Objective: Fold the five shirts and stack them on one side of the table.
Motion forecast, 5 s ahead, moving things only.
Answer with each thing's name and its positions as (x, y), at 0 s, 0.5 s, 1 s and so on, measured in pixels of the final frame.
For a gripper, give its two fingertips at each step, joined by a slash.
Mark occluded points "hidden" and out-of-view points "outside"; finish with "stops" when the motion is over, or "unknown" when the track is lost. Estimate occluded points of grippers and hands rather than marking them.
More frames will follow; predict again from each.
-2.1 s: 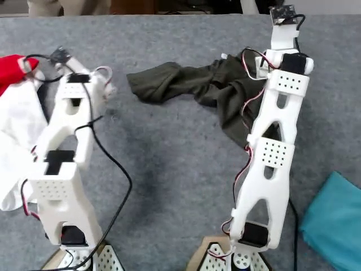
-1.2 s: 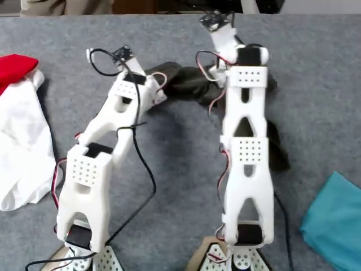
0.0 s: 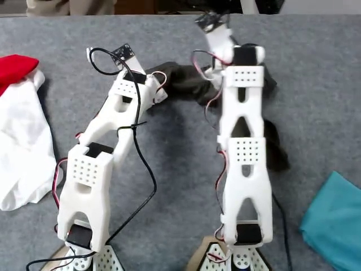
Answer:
dark olive T-shirt: (226, 97) (226, 97) (235, 93) (230, 98) (206, 109) (165, 120) (169, 129) (169, 129) (169, 129) (176, 127) (192, 123)
left gripper: (146, 103)/(142, 105) (142, 100)/(135, 105) (139, 100)/(127, 106) (102, 98)/(88, 104) (54, 93)/(39, 99) outside outside outside outside (70, 140)/(56, 142) (102, 141)/(87, 143)
right gripper: (223, 86)/(237, 81) (223, 92)/(230, 89) (236, 65)/(241, 63) (230, 42)/(236, 40) (207, 43)/(214, 41) (176, 82)/(181, 80) (202, 125)/(213, 121) (195, 122)/(207, 118) (189, 119)/(200, 115) (194, 118)/(206, 114) (218, 119)/(229, 117)

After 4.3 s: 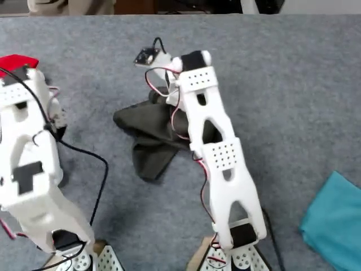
dark olive T-shirt: (169, 129) (185, 125) (201, 121) (217, 117) (218, 118) (218, 118) (215, 119) (211, 119) (191, 115) (151, 121) (107, 131)
left gripper: (58, 140)/(43, 142) (89, 140)/(75, 143) (121, 141)/(106, 143) (152, 141)/(138, 143) (152, 141)/(142, 142) (151, 140)/(146, 141) (145, 136)/(140, 137) (137, 130)/(132, 131) (101, 105)/(96, 107) (74, 94)/(69, 96) (51, 87)/(46, 89)
right gripper: (185, 117)/(196, 113) (209, 119)/(220, 116) (232, 120)/(244, 119) (256, 121)/(267, 121) (260, 117)/(271, 118) (264, 113)/(276, 114) (263, 112)/(275, 113) (261, 112)/(272, 113) (270, 99)/(282, 100) (218, 106)/(231, 104) (151, 118)/(163, 112)

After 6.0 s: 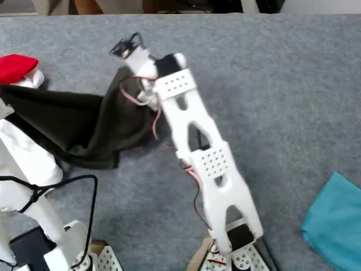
dark olive T-shirt: (85, 121) (121, 108) (152, 111) (157, 121) (160, 136) (163, 150) (164, 158) (165, 165) (165, 165) (170, 173) (172, 176)
left gripper: (5, 90)/(0, 93) (9, 102)/(5, 104) (51, 129)/(46, 130) (65, 135)/(60, 137) (66, 144)/(61, 146) (66, 151)/(61, 152) (56, 149)/(50, 150) (47, 148)/(42, 149) (41, 152)/(36, 154) (51, 154)/(46, 155) (59, 155)/(54, 156)
right gripper: (151, 108)/(156, 106) (217, 82)/(221, 80) (247, 71)/(252, 69) (243, 117)/(248, 116) (254, 156)/(260, 156) (258, 184)/(264, 183) (225, 166)/(236, 163) (195, 147)/(210, 141) (202, 146)/(212, 142) (235, 178)/(240, 177) (232, 202)/(245, 199)

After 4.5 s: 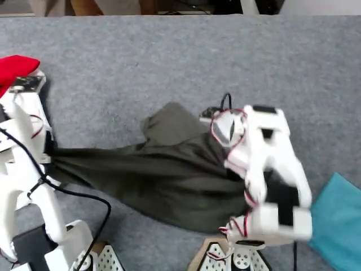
dark olive T-shirt: (170, 173) (172, 176) (172, 176) (172, 176) (172, 176) (172, 176) (184, 155) (196, 134) (209, 113) (206, 120) (202, 146)
left gripper: (51, 154)/(46, 155) (59, 155)/(54, 156) (59, 155)/(54, 156) (61, 158)/(56, 159) (61, 158)/(56, 159) (61, 158)/(56, 159) (50, 123)/(44, 124) (40, 87)/(33, 88) (29, 52)/(21, 53) (18, 62)/(9, 63) (10, 96)/(4, 98)
right gripper: (235, 178)/(240, 177) (232, 202)/(245, 199) (220, 147)/(235, 142) (191, 120)/(204, 116) (188, 120)/(197, 117) (186, 120)/(191, 118) (242, 111)/(247, 111) (297, 102)/(303, 103) (353, 93)/(359, 96) (355, 96)/(360, 99) (352, 130)/(359, 133)

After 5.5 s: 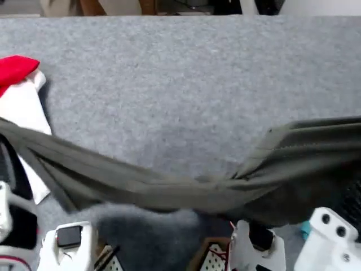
dark olive T-shirt: (197, 178) (187, 171) (175, 118) (168, 100) (168, 106) (175, 133) (176, 137) (178, 143) stops
left gripper: (3, 135)/(0, 139) (27, 131)/(18, 132) (40, 76)/(32, 78) (53, 44)/(45, 46) (68, 52)/(61, 54) (87, 96)/(81, 97) (93, 124)/(87, 125) (94, 151)/(89, 152) (93, 161)/(88, 163) (102, 168)/(86, 168) (85, 138)/(66, 141)
right gripper: (349, 172)/(356, 175) (337, 141)/(345, 143) (303, 70)/(310, 69) (274, 30)/(281, 29) (261, 33)/(267, 31) (254, 70)/(259, 68) (245, 116)/(250, 114) (248, 165)/(253, 163) (246, 186)/(251, 184) (245, 192)/(252, 189) (245, 176)/(259, 169)

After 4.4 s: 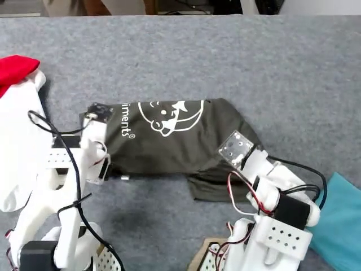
left gripper: (107, 174)/(91, 174) (82, 145)/(63, 147) (94, 114)/(76, 117) (94, 118)/(78, 121) (94, 121)/(80, 124) (94, 123)/(82, 125) (94, 116)/(86, 118) (92, 113)/(86, 115) (89, 108)/(75, 113) (97, 112)/(84, 115) (75, 117)/(63, 120)
right gripper: (245, 193)/(250, 191) (246, 186)/(259, 180) (244, 133)/(258, 126) (237, 127)/(251, 122) (231, 120)/(243, 118) (224, 115)/(235, 114) (219, 113)/(226, 112) (215, 112)/(221, 111) stops

